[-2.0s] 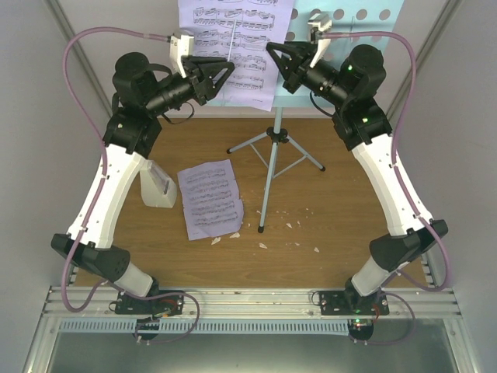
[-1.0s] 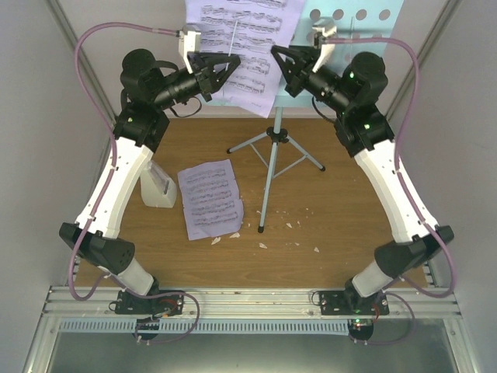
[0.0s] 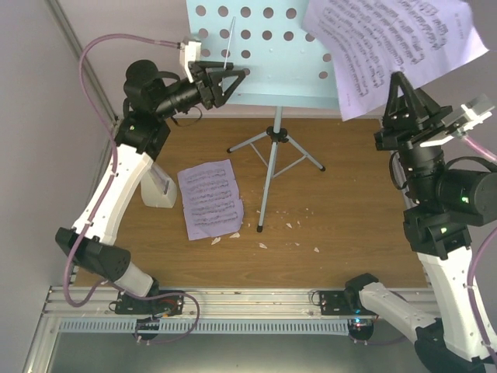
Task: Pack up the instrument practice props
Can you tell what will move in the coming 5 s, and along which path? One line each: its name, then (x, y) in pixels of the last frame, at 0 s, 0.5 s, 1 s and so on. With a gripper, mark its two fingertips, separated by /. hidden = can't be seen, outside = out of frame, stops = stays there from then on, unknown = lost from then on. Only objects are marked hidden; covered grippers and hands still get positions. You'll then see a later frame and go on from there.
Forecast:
purple sheet of music: (391, 47) (306, 124) (294, 142) (282, 159) (270, 176) (257, 174) (250, 178) (243, 182) (219, 192) (211, 197) (209, 197)
robot's left gripper: (231, 66)/(243, 74) (194, 105)/(213, 129) (213, 181)/(221, 211) (218, 194)/(230, 211) (225, 192)/(236, 203) (225, 191)/(234, 201) (227, 194)/(229, 199) (225, 193)/(225, 193) (200, 195)/(200, 195) (192, 201)/(197, 200) (179, 180)/(201, 177)
robot's right gripper: (398, 73)/(398, 72) (356, 107)/(356, 107) (291, 157)/(291, 157) (286, 180)/(286, 180) (282, 178)/(282, 178) (280, 184)/(280, 184) (277, 183)/(277, 183) (277, 184)/(280, 177) (279, 181)/(297, 167) (285, 177)/(306, 165) (307, 167)/(332, 163)

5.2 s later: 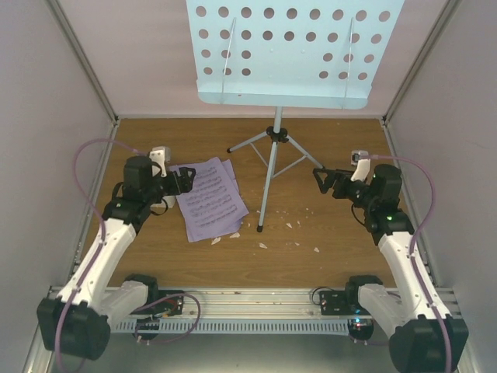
light blue music stand: (288, 67) (288, 67) (288, 67) (288, 67) (288, 67) (289, 65) (295, 65) (303, 66) stops
robot's left gripper: (171, 173)/(194, 171) (215, 163)/(231, 170) (232, 153)/(246, 162) (225, 149)/(242, 161) stops
robot's right gripper: (314, 170)/(336, 172) (314, 170)/(322, 178) (295, 148)/(297, 159) (284, 140)/(284, 147) (284, 141)/(285, 142) (285, 140)/(287, 140) (289, 142)/(292, 140) (296, 142)/(298, 140) (294, 146)/(309, 129) (298, 154)/(322, 143) (299, 140)/(302, 152)

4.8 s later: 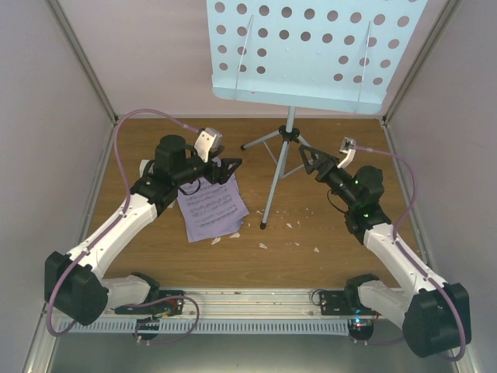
light blue music stand: (305, 66) (305, 66) (305, 66) (305, 66) (307, 66) (313, 66) (316, 66) (319, 67) stops
robot's left gripper: (224, 148)/(241, 161) (224, 149)/(242, 162) (224, 150)/(242, 163) (223, 150)/(241, 162) (223, 149)/(240, 162) (223, 149)/(240, 162) (223, 149)/(240, 162) (223, 149)/(241, 163) (224, 152)/(242, 166) (248, 164)/(259, 174) (277, 171)/(284, 177)
robot's right gripper: (301, 147)/(312, 151) (302, 129)/(302, 146) (298, 133)/(296, 152) (296, 135)/(295, 145) (295, 139)/(295, 142) (302, 136)/(303, 138) (303, 136)/(306, 136) (301, 142)/(328, 135) (353, 150)/(378, 156) (332, 123)/(339, 117) (305, 117)/(306, 109)

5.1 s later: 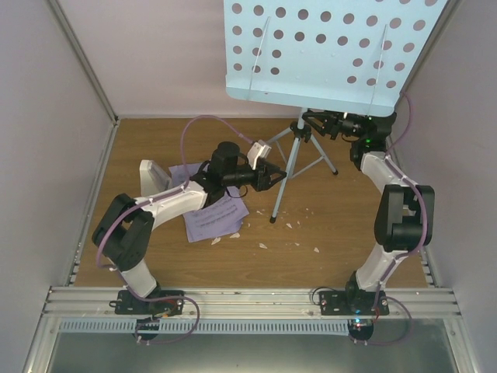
light blue music stand: (321, 67) (321, 67) (321, 67) (322, 71) (322, 75) (322, 82) (330, 124) (322, 166) (322, 183) (322, 188) (322, 189)
robot's left gripper: (279, 169)/(286, 175) (286, 166)/(292, 171) (290, 168)/(292, 169) (290, 170)/(291, 172) (289, 178)/(291, 180) (290, 189)/(291, 190) (285, 201)/(286, 202) (281, 214)/(283, 214) (289, 210)/(295, 214) (284, 200)/(297, 211) (270, 199)/(289, 215)
robot's right gripper: (303, 116)/(304, 108) (301, 110)/(302, 104) (302, 109)/(302, 104) (299, 114)/(301, 109) (299, 123)/(301, 119) (297, 137)/(300, 134) (305, 155)/(308, 156) (305, 181)/(307, 184) (310, 196)/(312, 200) (310, 198)/(314, 203) (314, 186)/(327, 197)

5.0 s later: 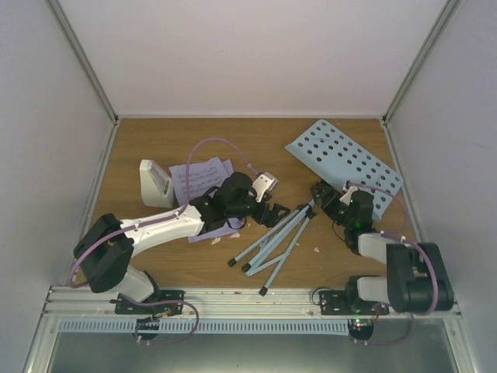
robot's left gripper: (271, 197)/(289, 212) (265, 226)/(287, 246) (266, 245)/(288, 266) (268, 247)/(281, 260) (267, 243)/(288, 265) (260, 243)/(282, 263) (254, 247)/(276, 266) (260, 249)/(273, 261) (263, 251)/(272, 259) (264, 243)/(284, 264) (244, 177)/(267, 190)
robot's right gripper: (312, 188)/(322, 198) (330, 176)/(349, 189) (330, 177)/(350, 190) (330, 179)/(349, 192) (330, 179)/(349, 192) (330, 180)/(349, 192) (330, 180)/(349, 192) (329, 180)/(349, 193) (329, 180)/(348, 193) (328, 178)/(350, 188) (336, 158)/(364, 163)

